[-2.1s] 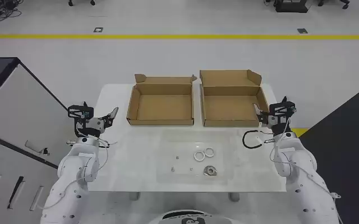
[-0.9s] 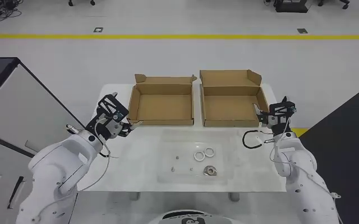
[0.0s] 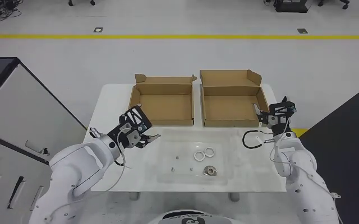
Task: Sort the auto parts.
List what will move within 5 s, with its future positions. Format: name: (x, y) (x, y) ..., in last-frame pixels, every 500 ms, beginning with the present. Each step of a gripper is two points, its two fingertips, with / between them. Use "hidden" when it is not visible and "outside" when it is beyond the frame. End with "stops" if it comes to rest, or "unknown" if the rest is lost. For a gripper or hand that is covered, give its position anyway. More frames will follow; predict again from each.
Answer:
left gripper: (140, 104)/(160, 135) (187, 118)/(187, 151) (186, 135)/(183, 164) (180, 147)/(179, 169) (182, 149)/(181, 169) (181, 150)/(181, 170) (180, 151)/(180, 168) (179, 153)/(178, 165) (178, 155)/(177, 162) stops

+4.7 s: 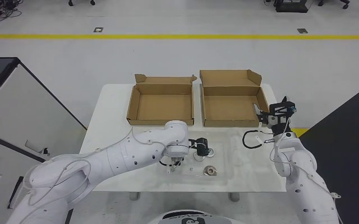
small metal socket screw: hidden hidden hidden hidden hidden hidden hidden (226, 115) (212, 123) (186, 104) (152, 74)
left gripper: (178, 156)/(177, 160) (178, 156)/(177, 160) (179, 155)/(178, 158) (180, 151)/(179, 154) (183, 141)/(182, 144) (187, 134)/(186, 138) (217, 116)/(216, 120) (225, 113)/(224, 118) (212, 119)/(209, 126) (188, 101)/(182, 107) (155, 73)/(147, 78)

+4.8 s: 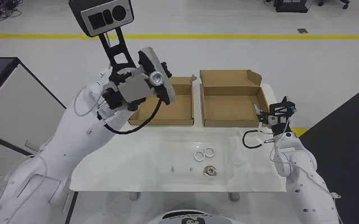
small metal socket screw: (156, 79) (145, 68) (134, 56) (132, 52) (136, 54) (140, 55) (191, 75) (207, 96) (194, 110) hidden hidden
left gripper: (160, 77)/(152, 82) (149, 66)/(141, 71) (137, 55)/(129, 59) (135, 52)/(127, 56) (140, 53)/(131, 57) (144, 55)/(136, 59) (191, 74)/(188, 78) (205, 94)/(205, 98) (192, 108)/(191, 111) (187, 106)/(186, 109) (186, 104)/(184, 107)

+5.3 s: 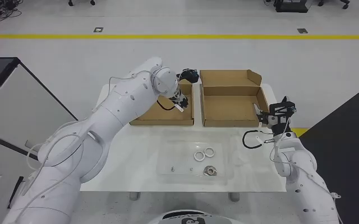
small metal socket screw: hidden hidden hidden hidden hidden hidden (168, 108) (162, 107) (160, 110) hidden hidden
left gripper: (186, 104)/(184, 107) (181, 106)/(179, 109) (179, 106)/(177, 109) (178, 108)/(177, 111) (175, 105)/(182, 113) (174, 97)/(188, 109) (180, 87)/(196, 100) (184, 86)/(199, 100) (187, 86)/(198, 103) (185, 111)/(189, 130) (185, 127)/(188, 147)

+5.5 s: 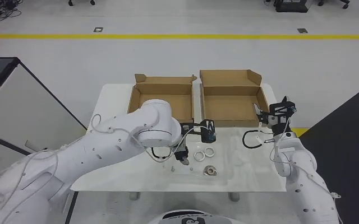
left gripper: (185, 142)/(187, 165) (178, 153)/(179, 175) (177, 158)/(177, 174) (176, 162)/(176, 172) (174, 164)/(174, 172) (173, 166)/(173, 171) (174, 166)/(173, 170) (175, 163)/(175, 167) (179, 150)/(179, 154) (186, 139)/(185, 143) (191, 129)/(190, 133)

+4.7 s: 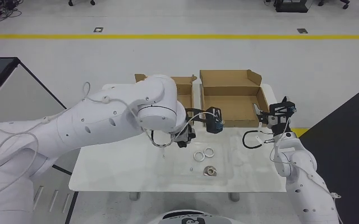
silver hex bolt: hidden hidden hidden (207, 113) (207, 116) (211, 110) (148, 105) (185, 100) (172, 93) (136, 87) (141, 91)
left gripper: (188, 134)/(187, 138) (193, 125)/(191, 130) (199, 115)/(195, 121) (202, 108)/(198, 115) (203, 111)/(198, 117) (206, 105)/(204, 111) (150, 100)/(141, 105) (183, 96)/(178, 102) (171, 89)/(165, 96) (139, 84)/(130, 90) (144, 88)/(135, 94)

